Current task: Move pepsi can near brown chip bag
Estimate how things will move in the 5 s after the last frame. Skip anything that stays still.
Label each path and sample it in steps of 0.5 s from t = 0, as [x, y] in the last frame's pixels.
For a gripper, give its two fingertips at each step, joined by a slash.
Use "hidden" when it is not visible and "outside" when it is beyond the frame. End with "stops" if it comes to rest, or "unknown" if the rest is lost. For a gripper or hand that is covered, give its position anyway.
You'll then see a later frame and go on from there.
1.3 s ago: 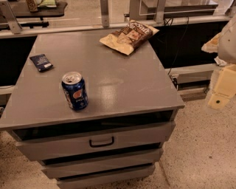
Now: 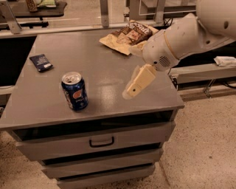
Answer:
blue pepsi can: [75, 91] [75, 91] [75, 91] [75, 91] [75, 90] [94, 78] [100, 74] [120, 61] [142, 45] [151, 39] [152, 40]
robot gripper: [125, 96]/[130, 50] [102, 99]/[108, 53] [86, 105]/[93, 61] [74, 105]/[81, 72] [68, 99]/[74, 79] [87, 85]/[94, 66] [93, 81]/[100, 62] [112, 68]/[120, 49] [135, 52]/[143, 35] [143, 44]/[152, 30] [144, 44]/[152, 33]

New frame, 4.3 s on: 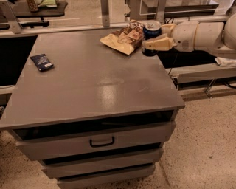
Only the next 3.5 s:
blue pepsi can: [151, 38] [151, 40] [149, 41] [145, 42] [143, 42] stops
robot gripper: [143, 44]/[152, 29] [144, 44]/[152, 32] [142, 44]/[150, 34] [138, 46]/[146, 35] [135, 48]/[144, 32] [134, 51]/[145, 29] [144, 54]/[159, 23] [152, 55]/[171, 19]

